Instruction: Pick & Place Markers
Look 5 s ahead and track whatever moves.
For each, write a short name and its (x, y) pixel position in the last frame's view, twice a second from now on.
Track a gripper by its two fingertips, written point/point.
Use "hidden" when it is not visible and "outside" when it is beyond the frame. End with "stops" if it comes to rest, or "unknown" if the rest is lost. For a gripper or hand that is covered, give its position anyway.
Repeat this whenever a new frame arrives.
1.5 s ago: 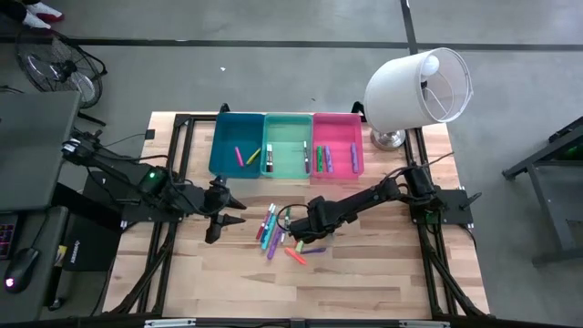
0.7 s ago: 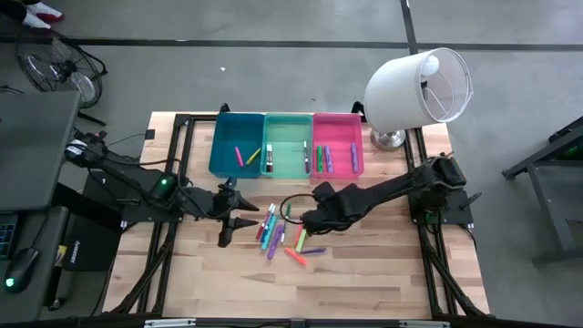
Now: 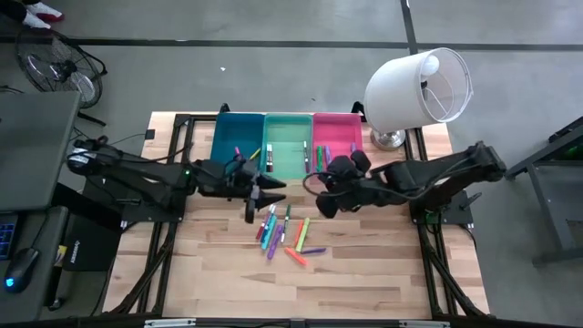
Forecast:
teal marker: hidden hidden (294, 170) (287, 170) (285, 169) (285, 168) (270, 153) (252, 135) (248, 137) (246, 140) (250, 151)
robot's left gripper: (286, 186)/(286, 195) (294, 176)/(294, 184) (296, 172)/(297, 181) (296, 173)/(296, 181) (296, 178)/(296, 178) (296, 177)/(296, 178) (280, 154)/(280, 155) (252, 141)/(252, 141) (245, 142)/(245, 142) (247, 149)/(247, 149) (244, 152)/(249, 152)
robot's right gripper: (319, 177)/(320, 175) (300, 173)/(301, 171) (293, 174)/(294, 172) (284, 173)/(285, 171) (284, 173)/(285, 171) (288, 171)/(291, 164) (337, 149)/(344, 139) (352, 152)/(361, 144) (351, 147)/(361, 141) (339, 158)/(350, 151) (340, 164)/(350, 156)

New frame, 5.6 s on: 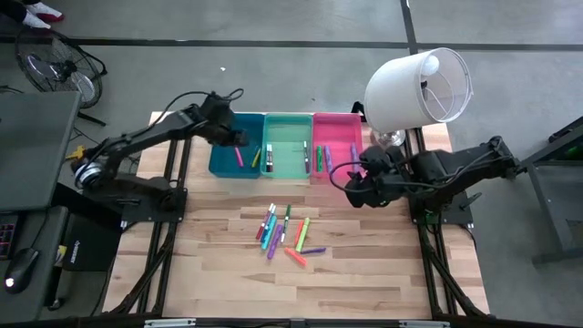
robot's left gripper: (244, 144)/(248, 144) (255, 155)/(259, 157) (261, 183)/(265, 188) (246, 188)/(247, 195) (233, 196)/(232, 202) (227, 199)/(226, 205) stops
robot's right gripper: (348, 174)/(358, 166) (349, 177)/(358, 168) (344, 194)/(351, 183) (310, 217)/(316, 205) (293, 228)/(297, 216) (293, 240)/(297, 229) (295, 233)/(306, 231) (302, 230)/(313, 229) (302, 233)/(312, 232) (307, 237)/(318, 235) (316, 240)/(326, 237)

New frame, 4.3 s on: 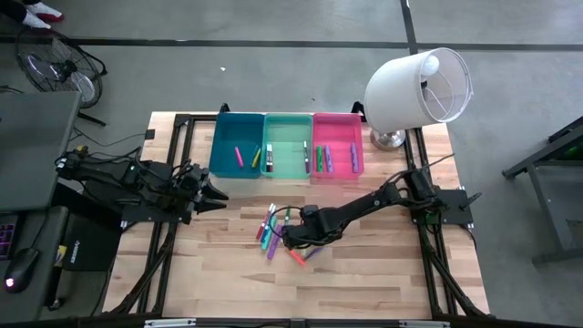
yellow-green marker: (306, 239) (310, 240) (314, 241) (318, 241) (318, 241) (317, 239) (316, 234) (315, 232) (315, 231) (316, 222) (315, 211)
dark purple marker: (313, 252) (315, 253) (317, 254) (319, 255) (325, 254) stops
robot's left gripper: (228, 200)/(226, 206) (228, 200)/(226, 206) (228, 200)/(226, 206) (228, 200)/(226, 205) (228, 199)/(226, 205) (228, 198)/(227, 204) (229, 194)/(228, 200) (230, 193)/(229, 199) (231, 194)/(231, 200) (232, 194)/(232, 200) (243, 193)/(243, 199)
robot's right gripper: (301, 237)/(311, 236) (313, 238)/(324, 236) (314, 238)/(325, 236) (312, 237)/(319, 235) (311, 235)/(317, 233) (311, 231)/(314, 230) (311, 229)/(314, 227) (310, 225)/(313, 223) (311, 225)/(313, 223) (310, 217)/(313, 215) (305, 199)/(308, 196)

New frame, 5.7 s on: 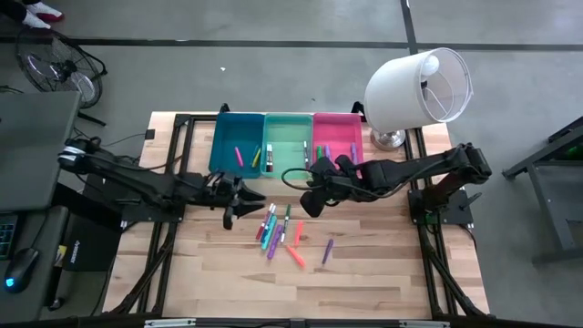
robot's left gripper: (266, 199)/(265, 205) (274, 201)/(273, 207) (279, 198)/(278, 205) (280, 186)/(280, 198) (279, 182)/(280, 195) (276, 180)/(275, 194) (257, 178)/(255, 193) (239, 175)/(237, 189) (231, 174)/(229, 188) (231, 177)/(229, 192) (231, 179)/(228, 194)
robot's right gripper: (308, 182)/(310, 179) (307, 182)/(309, 180) (294, 183)/(296, 180) (287, 182)/(288, 179) (320, 147)/(323, 145) (320, 139)/(323, 137) (323, 141)/(326, 140) (323, 143)/(326, 142) (324, 146)/(329, 146) (320, 150)/(329, 148) (318, 173)/(328, 171)

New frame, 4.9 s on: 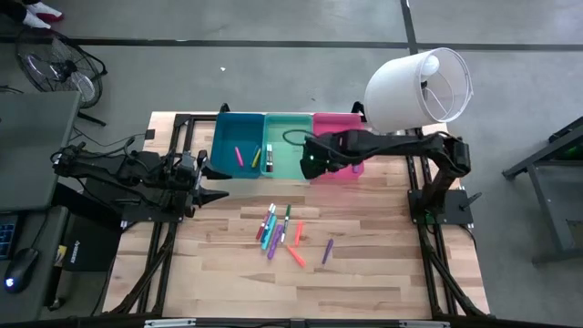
robot's right gripper: (319, 166)/(328, 163) (318, 209)/(327, 206) (324, 234)/(334, 231) (323, 247)/(333, 246) (319, 259)/(329, 260) (321, 258)/(331, 260) (326, 256)/(336, 258) (324, 259)/(334, 261) (327, 254)/(336, 254) (326, 246)/(332, 245) (328, 244)/(330, 244)

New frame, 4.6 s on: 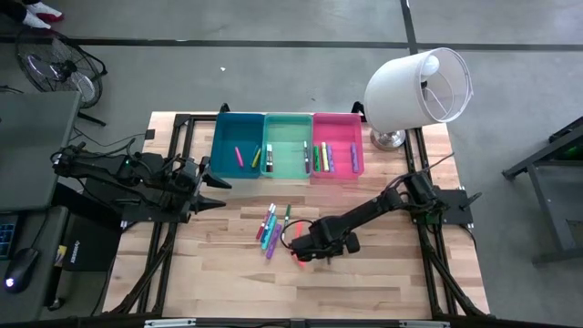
dark purple marker: (328, 251) (327, 251) (326, 250) hidden hidden hidden (288, 177) (283, 183) stops
robot's left gripper: (231, 189)/(226, 203) (231, 189)/(226, 203) (231, 189)/(226, 203) (231, 189)/(226, 204) (236, 188)/(232, 202) (256, 191)/(252, 205) (271, 180)/(270, 194) (274, 169)/(275, 183) (291, 177)/(291, 192) (292, 176)/(292, 189) (292, 182)/(292, 183)
robot's right gripper: (327, 245)/(331, 244) (328, 245)/(330, 244) (328, 244)/(330, 243) (327, 234)/(329, 234) (318, 212)/(319, 212) (299, 179)/(300, 178) (287, 181)/(288, 179) (284, 187)/(284, 186) stops

